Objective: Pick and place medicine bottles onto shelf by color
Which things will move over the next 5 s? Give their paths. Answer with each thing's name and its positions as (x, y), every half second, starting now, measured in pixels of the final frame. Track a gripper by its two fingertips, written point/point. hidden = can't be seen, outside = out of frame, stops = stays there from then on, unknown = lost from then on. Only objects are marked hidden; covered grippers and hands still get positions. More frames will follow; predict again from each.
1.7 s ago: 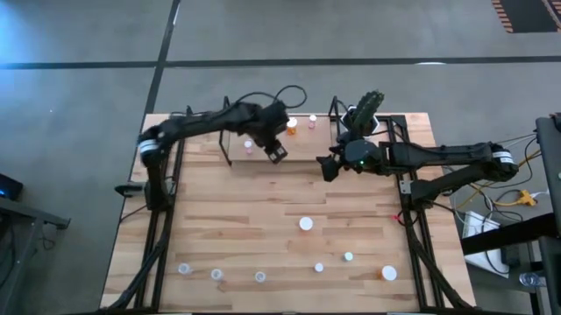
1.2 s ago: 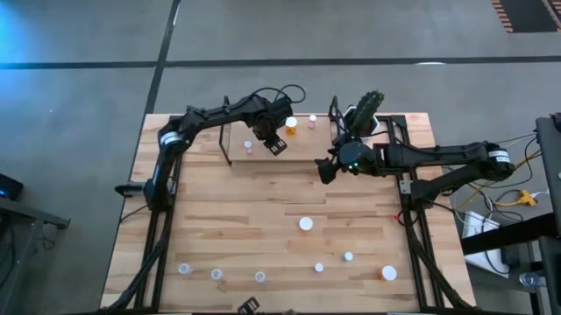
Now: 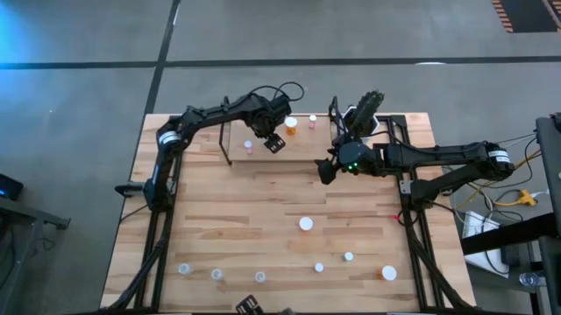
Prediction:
robot's left gripper: (263, 134)/(270, 142) (257, 128)/(265, 137) (252, 123)/(260, 134) (247, 143)/(253, 154) (252, 151)/(255, 163) (250, 160)/(253, 171) (249, 160)/(252, 172) (249, 160)/(252, 172) (249, 161)/(252, 172) (232, 159)/(235, 170) (225, 154)/(230, 165)
robot's right gripper: (315, 160)/(326, 151) (315, 160)/(326, 151) (314, 168)/(323, 157) (310, 183)/(316, 172) (311, 216)/(311, 201) (306, 233)/(304, 217) (306, 234)/(304, 216) (303, 231)/(301, 216) (292, 208)/(293, 197) (281, 153)/(287, 145) (282, 148)/(288, 141)

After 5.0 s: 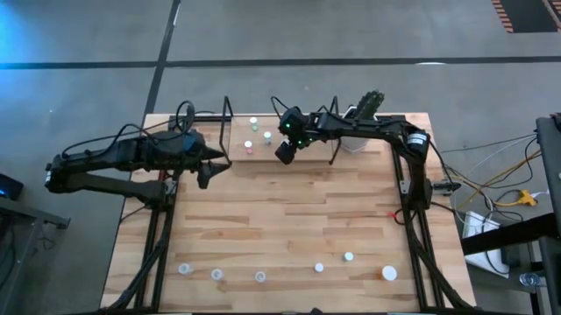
robot's left gripper: (225, 154)/(230, 165) (231, 158)/(236, 168) (230, 158)/(235, 168) (230, 158)/(234, 168) (228, 160)/(232, 170) (220, 159)/(220, 170) (221, 143)/(219, 156) (230, 138)/(230, 152) (224, 164)/(223, 178) (204, 202)/(203, 214) (200, 237)/(195, 250)
robot's right gripper: (282, 148)/(288, 141) (290, 140)/(298, 134) (302, 139)/(312, 131) (295, 127)/(306, 117) (281, 124)/(290, 113) (262, 168)/(263, 156) (257, 185)/(258, 172) (268, 184)/(269, 172) (276, 191)/(278, 179) stops

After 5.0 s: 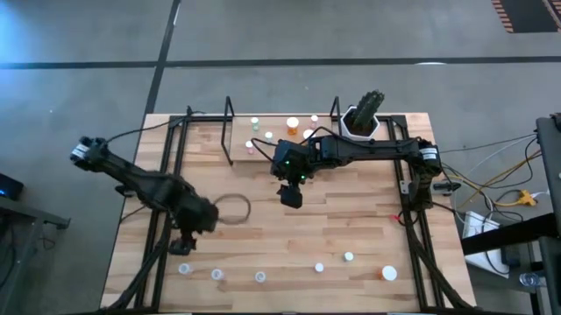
clear plastic bottle: (185, 269) hidden hidden hidden hidden (217, 216) (252, 171) hidden (261, 126) (262, 128) (264, 130)
robot's left gripper: (200, 237)/(195, 250) (193, 256)/(187, 271) (184, 261)/(179, 275) (189, 261)/(185, 273) (185, 257)/(183, 264) (216, 214)/(218, 220) (247, 166)/(251, 171) (261, 128)/(266, 132) (263, 119)/(268, 123) (266, 121)/(271, 125) (265, 119)/(274, 126)
robot's right gripper: (277, 193)/(278, 181) (278, 193)/(279, 181) (278, 193)/(279, 181) (278, 192)/(279, 180) (286, 186)/(287, 173) (296, 181)/(297, 168) (307, 189)/(312, 178) stops

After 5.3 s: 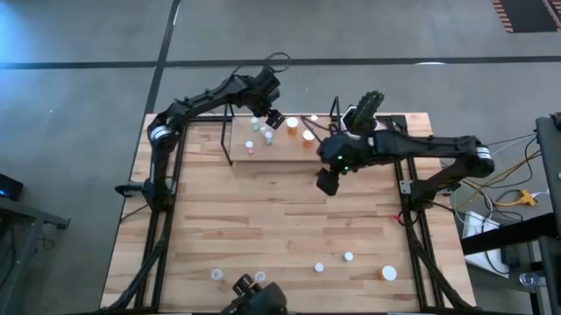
robot's left gripper: (266, 113)/(275, 120) (257, 107)/(265, 118) (238, 129)/(244, 143) (237, 168)/(242, 179) (237, 189)/(243, 199) (237, 189)/(242, 200) (237, 189)/(241, 201) (228, 189)/(231, 201) (220, 178)/(225, 190) (226, 168)/(233, 178) (223, 154)/(231, 163)
robot's right gripper: (315, 174)/(320, 163) (309, 163)/(312, 149) (306, 206)/(305, 194) (328, 266)/(321, 253) (324, 274)/(318, 261) (319, 276)/(315, 263) (315, 275)/(314, 268) (294, 250)/(295, 244) (278, 150)/(282, 146) (285, 137)/(287, 133) (289, 146)/(291, 141)

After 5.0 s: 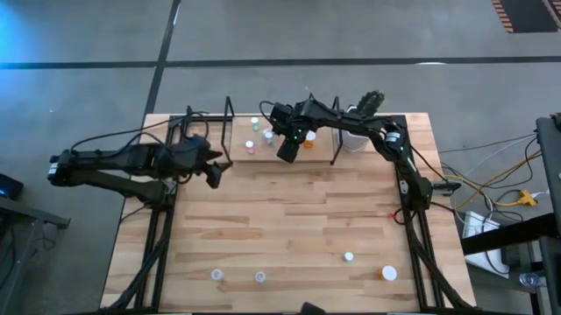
clear plastic bottle: (270, 130) (270, 130) (270, 130) (270, 130) (270, 131) (269, 131) (269, 129) (266, 129) (259, 140) (258, 162) (265, 194)
robot's left gripper: (223, 154)/(231, 163) (223, 153)/(231, 163) (224, 153)/(232, 162) (226, 160)/(233, 169) (227, 161)/(234, 169) (228, 161)/(235, 170) (229, 161)/(236, 169) (228, 154)/(235, 163) (230, 131)/(237, 142) (244, 140)/(248, 153) (242, 174)/(244, 186)
robot's right gripper: (289, 146)/(291, 141) (287, 147)/(290, 140) (274, 136)/(276, 125) (273, 129)/(272, 118) (272, 135)/(271, 125) (273, 135)/(272, 128) (274, 133)/(273, 127) (271, 119)/(271, 113) (263, 144)/(262, 138) (262, 146)/(261, 141) (272, 179)/(271, 175)

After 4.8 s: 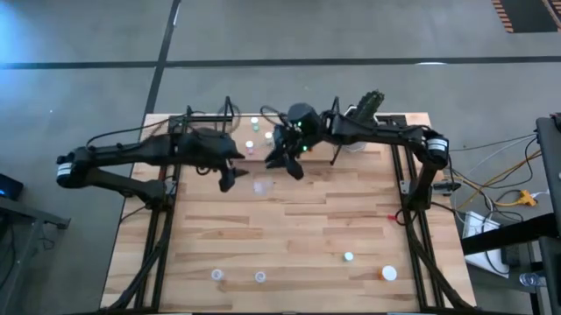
clear plastic bottle: (263, 186) (267, 205) (270, 207) (269, 207) (266, 196) (261, 178) hidden hidden (202, 196) (186, 191) (182, 189)
robot's left gripper: (245, 158)/(248, 171) (239, 189)/(239, 200) (259, 194)/(257, 207) (269, 200)/(265, 213) (262, 203)/(261, 209) (254, 177)/(256, 182) (235, 183)/(237, 188) (217, 192)/(220, 200) (222, 190)/(225, 198) (201, 191)/(203, 203) (195, 185)/(187, 198)
robot's right gripper: (266, 165)/(265, 160) (280, 183)/(280, 179) (286, 206)/(287, 201) (286, 210)/(288, 202) (287, 208)/(290, 201) (293, 208)/(295, 200) (298, 203)/(300, 195) (297, 201)/(299, 192) (297, 201)/(299, 192) (294, 199)/(296, 190) (290, 197)/(292, 188)

